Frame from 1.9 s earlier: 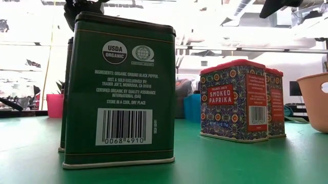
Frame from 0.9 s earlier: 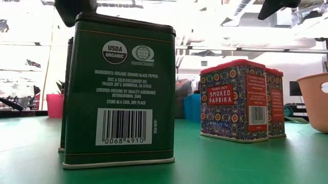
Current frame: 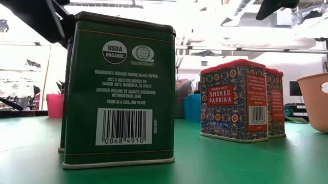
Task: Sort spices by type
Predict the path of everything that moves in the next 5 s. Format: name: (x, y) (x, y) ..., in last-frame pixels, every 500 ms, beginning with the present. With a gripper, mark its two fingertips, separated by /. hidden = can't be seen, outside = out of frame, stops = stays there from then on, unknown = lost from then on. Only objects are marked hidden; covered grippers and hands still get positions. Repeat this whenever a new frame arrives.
green black pepper tin: (102, 96) (102, 96) hidden hidden (166, 67) (187, 47) (202, 69) hidden hidden hidden hidden
robot's left gripper: (95, 54)/(64, 29) (102, 78)/(74, 63) (111, 79)/(94, 71) (125, 77)/(113, 71) (157, 60)/(155, 56) (186, 29)/(185, 23) (199, 59)/(201, 56) (205, 77)/(206, 76) (203, 80)/(205, 81) (199, 79)/(201, 80) (185, 38)/(187, 32)
robot's right gripper: outside/(258, 21) outside/(258, 21) (255, 0)/(258, 21) outside/(254, 19) (252, 11)/(260, 28) (227, 24)/(241, 36) (223, 28)/(237, 39) (237, 25)/(249, 35) (242, 17)/(253, 28) (242, 17)/(252, 27) (243, 21)/(254, 31)

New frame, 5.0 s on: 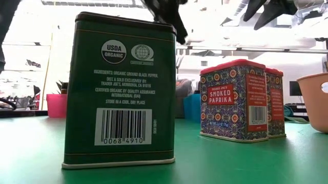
green black pepper tin: hidden hidden hidden hidden hidden hidden hidden hidden hidden (162, 90) (186, 59)
robot's left gripper: (185, 38)/(187, 32) (128, 4)/outside (112, 3)/outside (120, 39)/(117, 3) (123, 51)/(118, 23) (124, 63)/(124, 48) (131, 47)/(131, 28) (133, 55)/(134, 25) (134, 80)/(135, 63) (166, 82)/(170, 75) (193, 40)/(195, 34)
robot's right gripper: (243, 21)/(254, 31) (248, 19)/(256, 32) (261, 14)/(266, 28) (274, 9)/(277, 25) (273, 8)/(276, 25) (273, 8)/(276, 25) (273, 8)/(276, 25) (271, 7)/(274, 24) (270, 8)/(273, 24) (263, 9)/(268, 25) (246, 18)/(258, 31)

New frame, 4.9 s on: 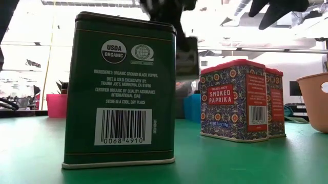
green black pepper tin: (183, 59) (200, 58) hidden hidden hidden hidden hidden hidden hidden hidden hidden
green black pepper tin: (121, 92) (121, 92) (121, 92) (121, 92) (121, 92) (121, 92) (121, 92) (121, 92) (120, 92) (124, 90) (149, 78)
robot's left gripper: (185, 50)/(187, 44) (200, 48)/(201, 44) (206, 71)/(207, 69) (206, 87)/(208, 87) (205, 87)/(208, 88) (203, 62)/(210, 59) (201, 13)/outside outside (142, 32)/outside (133, 74)/(132, 48) (155, 84)/(158, 77)
robot's right gripper: (250, 17)/(260, 31) (239, 20)/(254, 32) (236, 22)/(251, 34) (233, 21)/(248, 33) (234, 21)/(248, 33) outside/(268, 16) outside/(310, 6) outside/(308, 8) outside/(313, 1) stops

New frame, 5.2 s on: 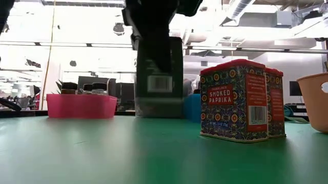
green black pepper tin: (159, 73) (193, 54) (206, 55) hidden hidden hidden hidden hidden hidden hidden hidden
robot's left gripper: (165, 66)/(168, 61) (195, 49)/(197, 43) (208, 47)/(210, 43) (207, 66)/(209, 62) (207, 84)/(209, 83) (205, 87)/(207, 86) (209, 45)/(213, 39) (207, 9)/outside (223, 34)/outside (209, 54)/(243, 25) (218, 71)/(259, 33)
robot's right gripper: outside outside/(303, 3) outside/(288, 15) (265, 5)/(277, 20) (264, 4)/(276, 20) (264, 4)/(276, 20) outside/(294, 14) outside/(318, 5) outside outside outside

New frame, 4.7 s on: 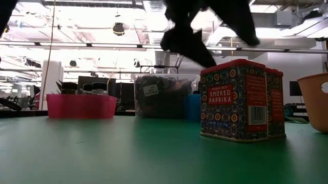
smoked paprika tin with red lid: (234, 101) (229, 101) (219, 102) (198, 103) (195, 103) (195, 103) (195, 103) (192, 103) (188, 96) (188, 81) (189, 65)
robot's left gripper: (219, 55)/(256, 25) (214, 74)/(256, 38) (194, 76)/(223, 57) (176, 77)/(187, 70) (186, 50)/(192, 33) (170, 49)/(208, 31) (175, 77)/(219, 60) (171, 89)/(212, 76) (168, 97)/(201, 87) (165, 94)/(199, 84) (163, 91)/(184, 85)
robot's right gripper: outside outside outside outside outside outside outside/(309, 5) outside/(307, 1) outside stops

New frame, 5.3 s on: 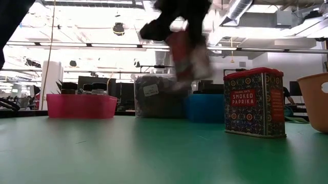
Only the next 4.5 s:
smoked paprika tin with red lid: (189, 55) hidden hidden (224, 4) (179, 21) (192, 40) (188, 79) (181, 100) (181, 104) (181, 104)
robot's left gripper: (177, 54)/(195, 42) outside outside outside (172, 16)/outside (184, 35)/(186, 22) (183, 69)/(184, 59) (170, 89)/(170, 82) (176, 71)/(180, 63) (165, 30)/(175, 22)
robot's right gripper: outside outside/(290, 13) outside/(296, 10) outside outside outside outside/(319, 14) outside/(295, 20) outside/(284, 22) outside/(255, 18)

